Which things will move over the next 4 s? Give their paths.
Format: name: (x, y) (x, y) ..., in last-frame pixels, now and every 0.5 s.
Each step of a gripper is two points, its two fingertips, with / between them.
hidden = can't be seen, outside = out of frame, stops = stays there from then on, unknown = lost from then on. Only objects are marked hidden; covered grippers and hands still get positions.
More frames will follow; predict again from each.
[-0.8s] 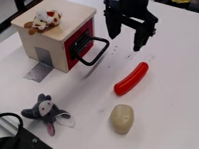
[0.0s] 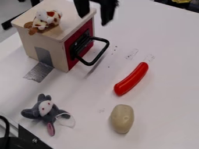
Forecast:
white and brown plush dog: (44, 21) (44, 21) (44, 21) (43, 23) (61, 20) (106, 13) (139, 22) (143, 34) (146, 42)
black robot gripper: (82, 17)/(104, 25) (62, 16)/(80, 23) (42, 16)/(56, 21) (41, 21)/(55, 27) (57, 19)/(72, 25) (101, 12)/(118, 15) (133, 22)/(150, 26) (137, 34)/(154, 38) (139, 40)/(157, 46)

